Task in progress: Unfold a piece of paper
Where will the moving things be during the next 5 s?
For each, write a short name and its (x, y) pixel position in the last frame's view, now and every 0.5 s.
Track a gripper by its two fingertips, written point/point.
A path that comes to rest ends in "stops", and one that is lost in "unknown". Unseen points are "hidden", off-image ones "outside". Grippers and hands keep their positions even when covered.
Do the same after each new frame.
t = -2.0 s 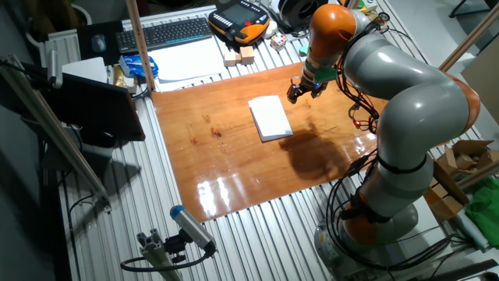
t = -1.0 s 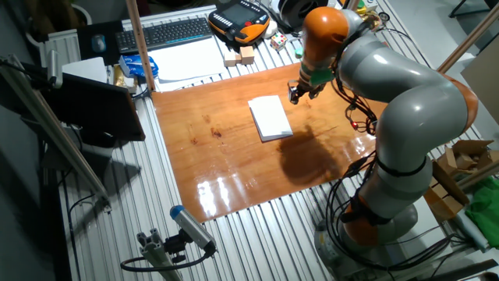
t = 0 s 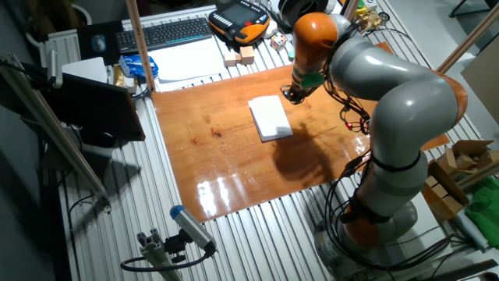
gripper: (294, 102)/(294, 102) (288, 105)/(288, 105) (282, 106)/(282, 106) (279, 105)/(279, 105) (275, 106)/(275, 106) (274, 106)/(274, 106) (274, 106)/(274, 106) (274, 106)/(274, 106) (272, 106)/(272, 106) (268, 105)/(268, 105) (264, 103)/(264, 103)

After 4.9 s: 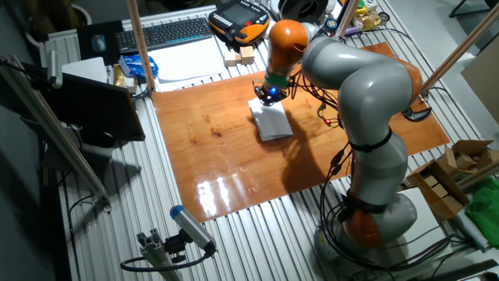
gripper: (265, 104)/(265, 104) (259, 103)/(262, 103) (255, 101)/(259, 102) (251, 100)/(256, 102) (250, 100)/(255, 102) (249, 100)/(254, 103) (248, 100)/(255, 104) (249, 99)/(255, 103) (250, 98)/(256, 102) stops

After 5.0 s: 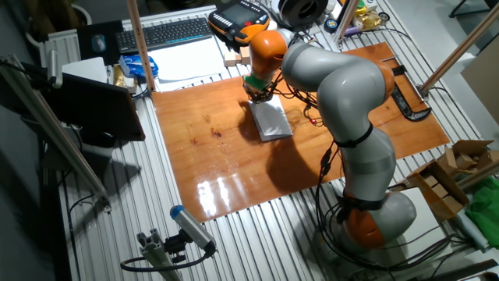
white paper sheet: (271, 118) (271, 118) (272, 117) (272, 117) (272, 116) (274, 116) (277, 117) (279, 117) (282, 117) (286, 117) (287, 117)
gripper: (253, 100)/(253, 100) (257, 97)/(257, 97) (261, 94)/(261, 94) (265, 93)/(265, 93) (269, 92)/(269, 92) (273, 92)/(273, 92) (277, 92)/(277, 92) (280, 93)/(280, 93) (280, 93)/(282, 94) (278, 93)/(288, 94) (278, 94)/(290, 95)

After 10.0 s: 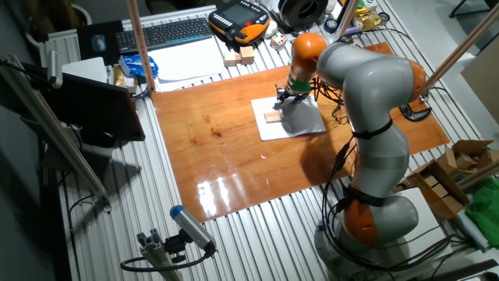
gripper: (280, 102)/(292, 102) (280, 102)/(291, 102) (279, 102)/(291, 102) (279, 100)/(291, 100) (277, 100)/(288, 101) (277, 102)/(288, 103) (276, 104)/(287, 104) (277, 102)/(288, 102) (276, 98)/(286, 99) (279, 96)/(282, 96) (280, 96)/(280, 96)

